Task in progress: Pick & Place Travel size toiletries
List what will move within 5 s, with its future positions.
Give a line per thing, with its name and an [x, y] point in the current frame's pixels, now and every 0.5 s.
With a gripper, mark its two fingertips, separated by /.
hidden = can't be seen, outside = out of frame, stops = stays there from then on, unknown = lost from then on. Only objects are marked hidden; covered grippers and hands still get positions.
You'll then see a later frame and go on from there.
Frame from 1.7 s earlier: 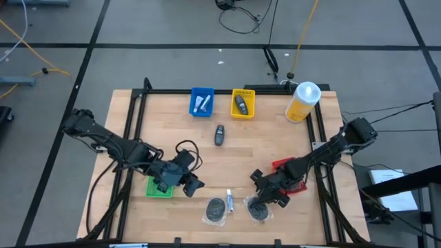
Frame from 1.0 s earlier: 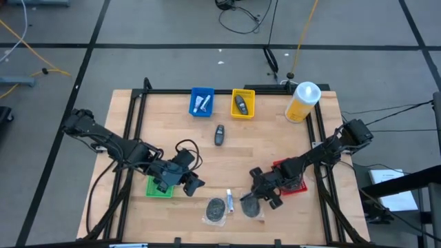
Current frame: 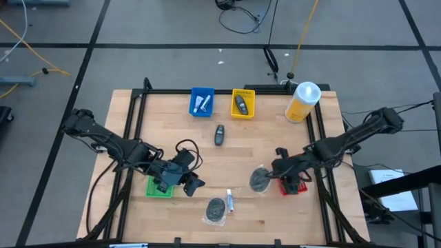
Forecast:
plastic-wrapped dark round pad: [260, 180] [283, 168] [290, 169] [290, 173] stops
robot's left gripper: [200, 178]/[205, 184] [200, 178]/[205, 184] [202, 176]/[208, 181] [209, 159]/[217, 161] [214, 137]/[223, 138] [215, 133]/[223, 134] [216, 136]/[225, 136] [215, 133]/[224, 134] [220, 132]/[229, 134] [220, 133]/[230, 136] [218, 133]/[232, 137]
robot's right gripper: [271, 178]/[271, 178] [295, 167]/[295, 167] [304, 168]/[304, 168] [298, 177]/[298, 173] [300, 179]/[300, 174] [286, 179]/[286, 174] [284, 175]/[284, 171] stops

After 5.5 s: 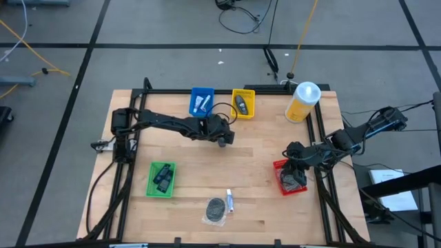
small dark grey bottle: [222, 137] [222, 138] [222, 139] [223, 140] [228, 149] [236, 161] [237, 163] [237, 164] [237, 164] [237, 163] [236, 159]
robot's left gripper: [216, 133]/[229, 135] [215, 138]/[229, 141] [215, 139]/[224, 141] [218, 144]/[225, 147] [224, 153]/[229, 157] [229, 161]/[233, 170] [230, 164]/[233, 173] [231, 163]/[234, 173] [230, 162]/[234, 172] [231, 162]/[235, 173] [227, 161]/[233, 174]
robot's right gripper: [281, 173]/[282, 169] [280, 173]/[281, 168] [279, 173]/[280, 169] [277, 175]/[277, 170] [268, 172]/[268, 168] [253, 163]/[256, 159] [243, 163]/[249, 159] [234, 164]/[239, 161] [235, 164]/[237, 163] [235, 164]/[237, 163] [238, 159]/[240, 157]

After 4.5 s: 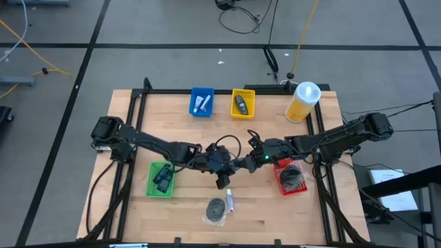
small dark grey bottle: [237, 163] [236, 159] [237, 138] [243, 110] [245, 102] [247, 103] stops
robot's left gripper: [231, 162]/[235, 173] [227, 161]/[233, 174] [213, 148]/[219, 160] [197, 134]/[203, 148] [197, 128]/[203, 142] [198, 126]/[203, 140] [197, 127]/[204, 140] [197, 137]/[204, 150] [203, 162]/[208, 176] [207, 188]/[207, 203] [211, 192]/[205, 207]
robot's right gripper: [235, 164]/[237, 163] [238, 159]/[240, 157] [238, 138]/[241, 137] [243, 110]/[246, 109] [248, 99]/[252, 98] [247, 99]/[251, 98] [244, 100]/[252, 97] [242, 113]/[248, 106] [242, 139]/[245, 130] [243, 148]/[245, 138] [244, 153]/[245, 143]

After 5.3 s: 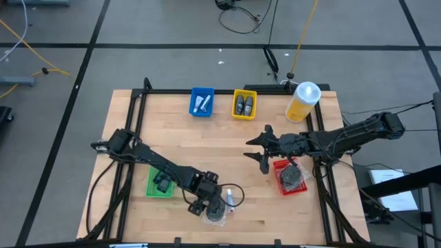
plastic-wrapped dark round pad: [216, 210] [218, 211] [218, 211] [218, 211] [219, 213] [222, 214] [224, 211] [226, 198] [230, 181] [236, 173] [237, 165]
robot's left gripper: [213, 192]/[207, 206] [218, 195]/[212, 206] [216, 199]/[213, 204] [216, 198]/[210, 207] [212, 200]/[207, 207] [212, 203]/[210, 207] [211, 204]/[211, 204] [217, 196]/[217, 196] [224, 183]/[224, 183] [232, 171]/[232, 171] [233, 165]/[233, 165]
robot's right gripper: [244, 153]/[246, 144] [244, 153]/[246, 144] [244, 153]/[246, 144] [244, 153]/[246, 144] [244, 153]/[246, 144] [244, 153]/[246, 144] [245, 158]/[246, 148] [251, 178]/[250, 168] [250, 181]/[249, 171] [249, 185]/[247, 172] [246, 174]/[246, 161]

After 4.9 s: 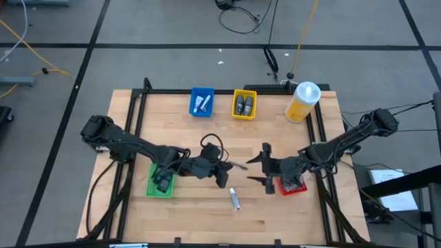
plastic-wrapped dark round pad: [237, 165] [239, 164] [240, 167] [251, 168] [274, 168] [291, 168] [288, 174] [288, 177] stops
robot's left gripper: [233, 165]/[233, 165] [235, 165]/[235, 165] [235, 164]/[235, 164] [233, 162]/[236, 166] [234, 168]/[236, 176] [232, 175]/[233, 184] [232, 174]/[233, 184] [231, 174]/[232, 184] [230, 177]/[230, 186] [234, 183]/[232, 192] [235, 186]/[231, 193]
robot's right gripper: [247, 177]/[246, 164] [243, 171]/[244, 161] [244, 170]/[244, 169] [258, 173]/[258, 172] [279, 170]/[280, 170] [296, 172]/[297, 171] [290, 183]/[291, 182] [291, 186]/[293, 184] [293, 182]/[294, 181] [291, 169]/[290, 169] [290, 168]/[289, 168]

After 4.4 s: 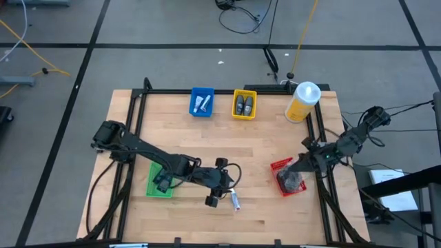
small white toothpaste tube: [235, 200] [235, 200] [235, 200] [236, 200] [239, 202] [240, 203] [240, 203] [240, 201] [233, 176] [216, 136] hidden
robot's left gripper: [234, 182]/[232, 191] [234, 186]/[230, 194] [235, 186]/[230, 193] [234, 190]/[229, 196] [233, 192]/[229, 199] [236, 195]/[231, 201] [235, 196]/[232, 201] [234, 197]/[233, 199] [227, 182]/[227, 184] [216, 137]/[218, 139] [198, 104]/[199, 104]

